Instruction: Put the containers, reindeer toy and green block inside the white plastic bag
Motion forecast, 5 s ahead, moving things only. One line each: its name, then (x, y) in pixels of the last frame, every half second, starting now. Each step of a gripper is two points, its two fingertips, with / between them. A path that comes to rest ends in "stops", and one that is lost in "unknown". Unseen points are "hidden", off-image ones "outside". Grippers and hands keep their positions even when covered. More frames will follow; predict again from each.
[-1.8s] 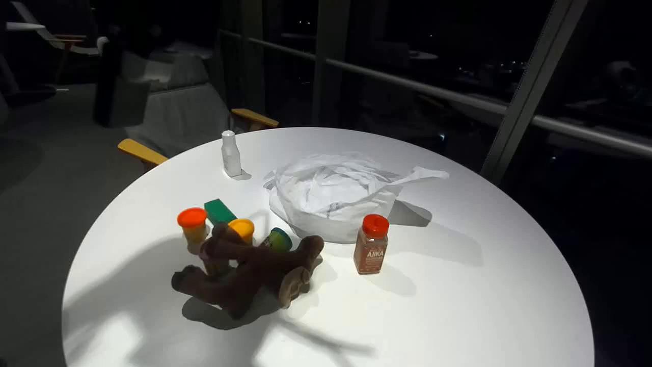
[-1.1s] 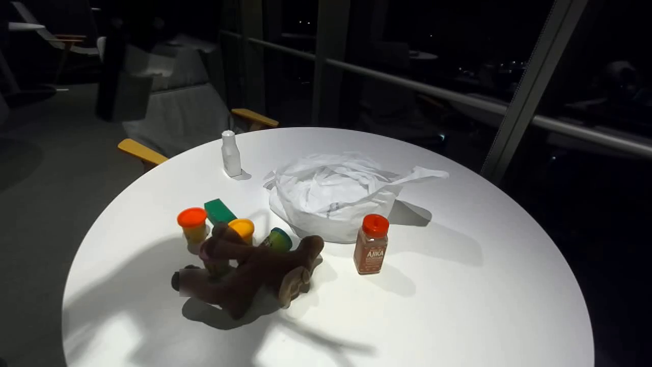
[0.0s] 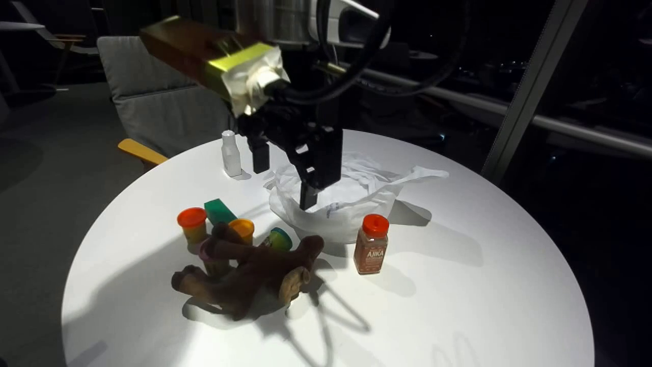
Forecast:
spice jar with red lid: (371, 245) (371, 245) (371, 245) (371, 245) (371, 245) (373, 238) (368, 203) (343, 148) (324, 157) (337, 167) (349, 177)
gripper: (308, 205)/(264, 173) (349, 223)/(313, 192) (379, 237)/(345, 206) (385, 242)/(354, 212) (387, 248)/(366, 225) (385, 250)/(370, 233) (394, 201)/(374, 189) (354, 129)/(335, 122) (335, 153)/(319, 146) (352, 164)/(337, 158) (366, 174)/(352, 168)

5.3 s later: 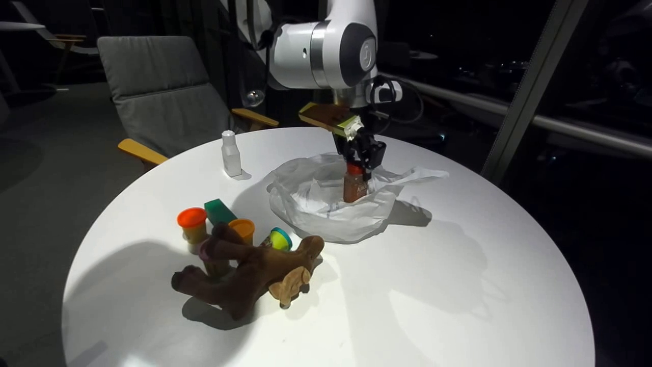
small white bottle: (231, 155) (231, 155) (231, 155) (231, 155) (231, 155) (231, 155) (231, 155) (231, 155) (233, 155) (236, 155) (248, 144)
gripper: (367, 180)/(353, 173) (378, 168)/(352, 155) (370, 134)/(342, 121) (326, 133)/(294, 118) (245, 135)/(212, 121) (220, 145)/(184, 137) (230, 135)/(197, 127) (237, 141)/(205, 133) (243, 142)/(213, 134) (241, 144)/(228, 141) (247, 136)/(236, 134)

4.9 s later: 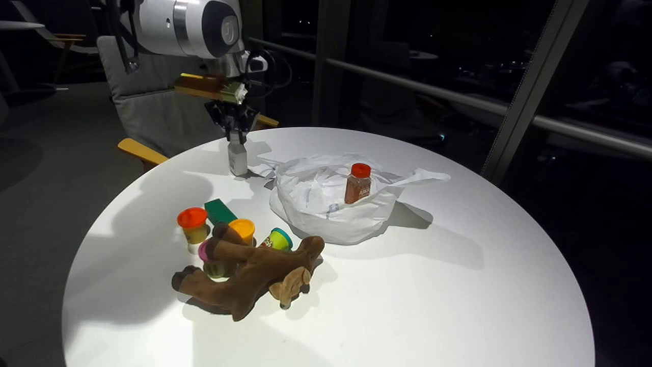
small white bottle: (237, 155) (277, 119) (335, 129) (344, 162) (352, 194) (349, 202) stops
gripper: (243, 142)/(232, 140) (283, 102)/(271, 101) (344, 114)/(330, 112) (362, 158)/(348, 153) (365, 184)/(352, 177) (364, 198)/(349, 188) (375, 168)/(343, 149) (322, 151)/(285, 131) (243, 178)/(200, 160) (204, 209)/(161, 191) (195, 228)/(151, 214)

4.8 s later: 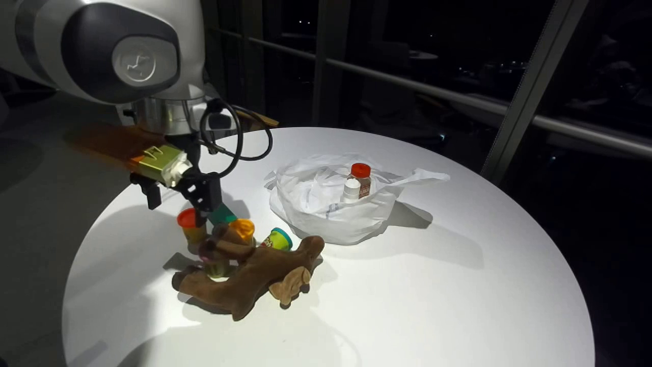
yellow dough tub with red lid: (194, 225) (194, 225) (194, 226) (195, 226) (201, 221) (228, 173) (263, 171) (298, 172) (329, 173) (334, 177) (335, 177)
gripper: (199, 222)/(156, 206) (197, 229)/(151, 219) (208, 228)/(163, 223) (208, 228)/(179, 225) (213, 225)/(191, 221) (240, 180)/(219, 175) (284, 168)/(267, 163) (322, 175)/(307, 169) (339, 179)/(325, 174) (351, 171)/(327, 161) (353, 143)/(324, 132)

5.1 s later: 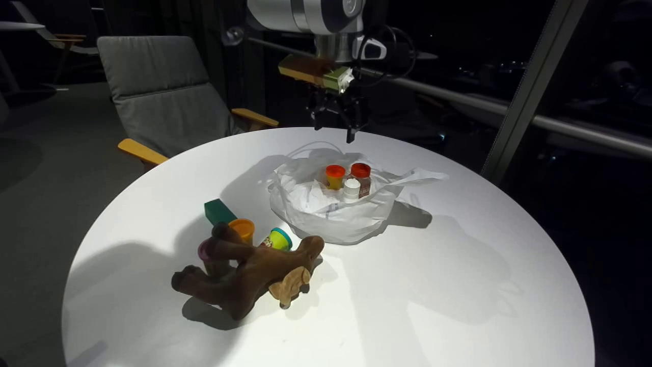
brown plush reindeer toy: (252, 274) (252, 274) (252, 274) (249, 274) (246, 274) (243, 273) (243, 272) (243, 272) (249, 267) (271, 246) (292, 172)
gripper: (351, 142)/(320, 131) (333, 175)/(300, 160) (313, 204)/(279, 183) (293, 262)/(260, 228) (272, 279)/(242, 240) (260, 286)/(227, 250) (264, 267)/(230, 234) (272, 267)/(236, 235) (273, 273)/(250, 253) (282, 248)/(276, 243) (308, 166)/(303, 162)

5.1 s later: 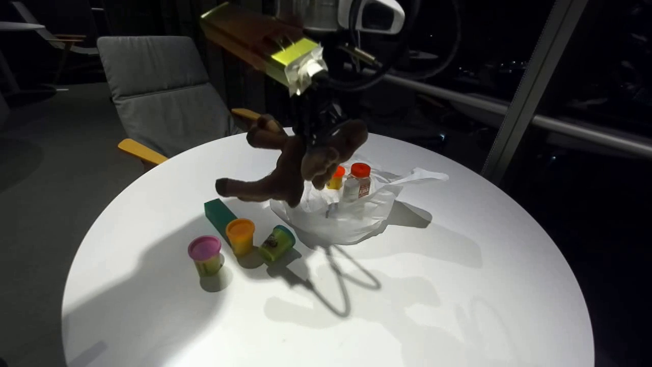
brown plush reindeer toy: (294, 161) (296, 117) (321, 130) (334, 144) (332, 157) (329, 169) (328, 176) stops
gripper: (308, 154)/(303, 150) (306, 107)/(302, 105) (329, 126)/(324, 125) (339, 141)/(335, 139) (337, 148)/(333, 147) (332, 161)/(328, 160) (339, 173)/(327, 171) (344, 157)/(315, 151) (342, 145)/(308, 136) (295, 179)/(259, 159) (254, 224)/(218, 195)

